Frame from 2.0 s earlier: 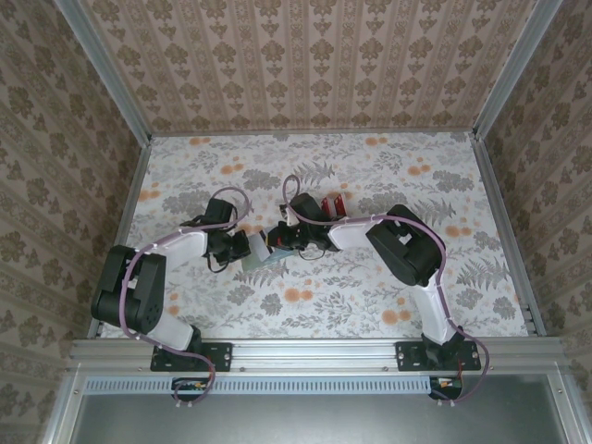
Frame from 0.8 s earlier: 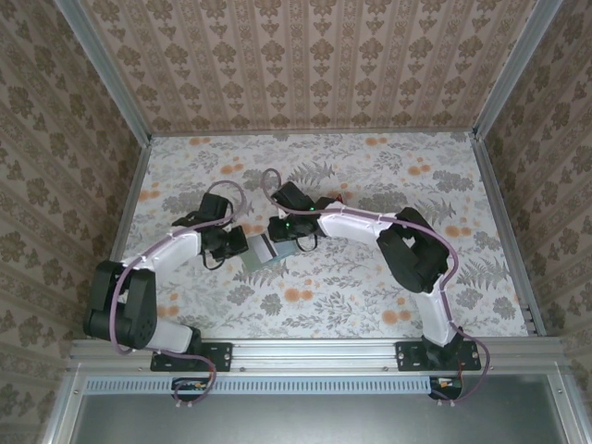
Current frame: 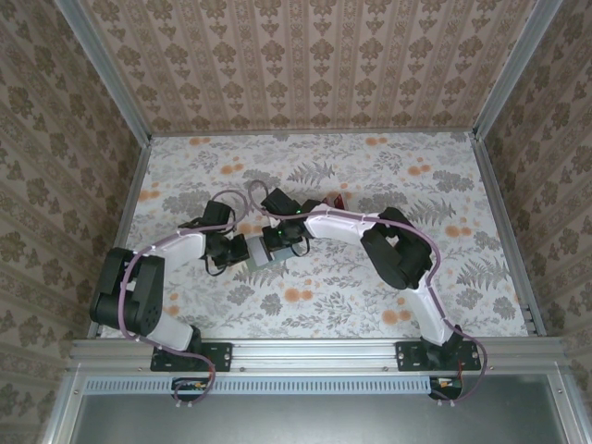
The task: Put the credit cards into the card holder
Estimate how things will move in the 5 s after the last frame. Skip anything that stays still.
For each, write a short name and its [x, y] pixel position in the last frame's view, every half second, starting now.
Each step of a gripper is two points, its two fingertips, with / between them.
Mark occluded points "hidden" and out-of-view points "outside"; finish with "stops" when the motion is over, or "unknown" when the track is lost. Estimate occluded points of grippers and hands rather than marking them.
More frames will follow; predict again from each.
white card with black stripe: [261, 250] [266, 248] [270, 246] [270, 246] [270, 247] [273, 250] [284, 245] stops
robot's left gripper: [244, 258]/[245, 257] [243, 258]/[245, 258] [243, 259]/[244, 258] [244, 234]/[246, 233] [255, 226]/[258, 225] [250, 251]/[253, 250] [268, 264]/[270, 263] [256, 248]/[260, 246] [255, 229]/[261, 227] [289, 215]/[298, 211] [302, 221]/[311, 218]
robot's right gripper: [269, 245]/[271, 245] [267, 247]/[269, 246] [283, 239]/[285, 239] [294, 227]/[297, 226] [301, 253]/[304, 252] [288, 233]/[291, 232] [268, 230]/[271, 229] [268, 223]/[271, 222] [280, 205]/[285, 205] [342, 192]/[352, 194] [341, 198]/[352, 200]

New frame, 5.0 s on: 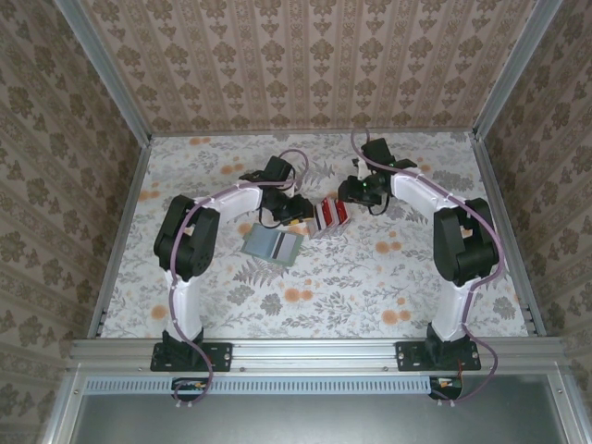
robot's right gripper: [340, 198]/[351, 200] [331, 206]/[342, 207] [331, 209]/[342, 209] [332, 209]/[342, 210] [332, 206]/[342, 207] [337, 207]/[342, 207] [345, 203]/[347, 203] [336, 203]/[344, 204] [346, 199]/[355, 200] [346, 203]/[357, 204] [338, 207]/[349, 208]

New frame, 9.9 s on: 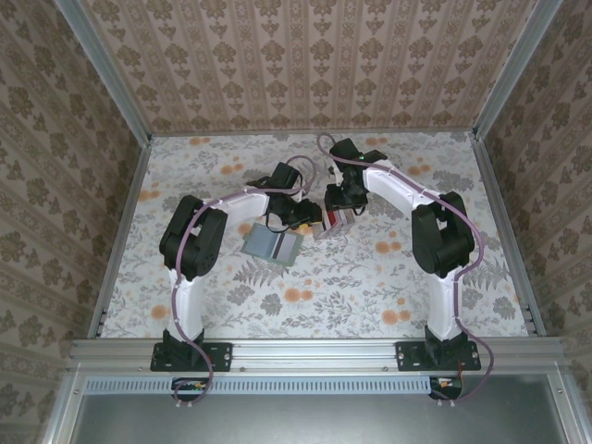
robot's right gripper: [331, 209]/[342, 207] [331, 206]/[341, 205] [342, 202]/[343, 202] [340, 202]/[344, 202] [341, 203]/[343, 203] [334, 206]/[346, 205] [341, 204]/[354, 202] [341, 204]/[353, 202] [345, 206]/[357, 204] [347, 203]/[359, 202] [351, 200]/[356, 199]

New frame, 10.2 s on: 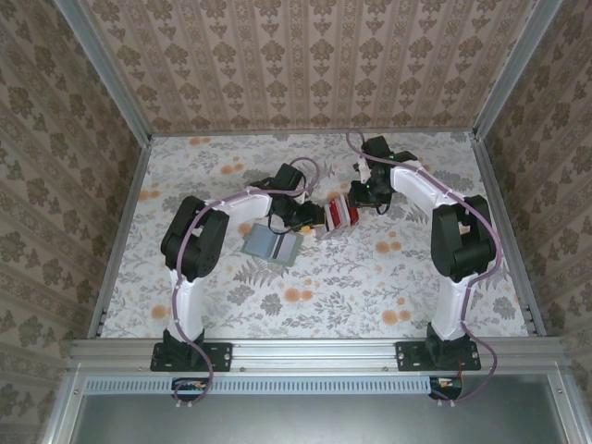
red credit card: [352, 209] [352, 210] [352, 210] [352, 211] [353, 211] [355, 210] [357, 209] [359, 205] [356, 199] [332, 203] [300, 238]
robot's left gripper: [313, 227]/[322, 224] [313, 227]/[322, 224] [313, 228]/[322, 225] [313, 228]/[323, 225] [314, 227]/[323, 224] [315, 227]/[324, 224] [316, 227]/[325, 224] [316, 227]/[325, 224] [316, 227]/[325, 224] [276, 213]/[286, 210] [258, 228]/[269, 226]
robot's right gripper: [354, 205]/[361, 205] [352, 204]/[362, 204] [351, 204]/[361, 204] [343, 205]/[353, 205] [347, 207]/[357, 207] [352, 207]/[362, 207] [355, 205]/[362, 204] [359, 201]/[360, 201] [362, 191]/[362, 191] [318, 217]/[318, 217] [289, 248]/[289, 248]

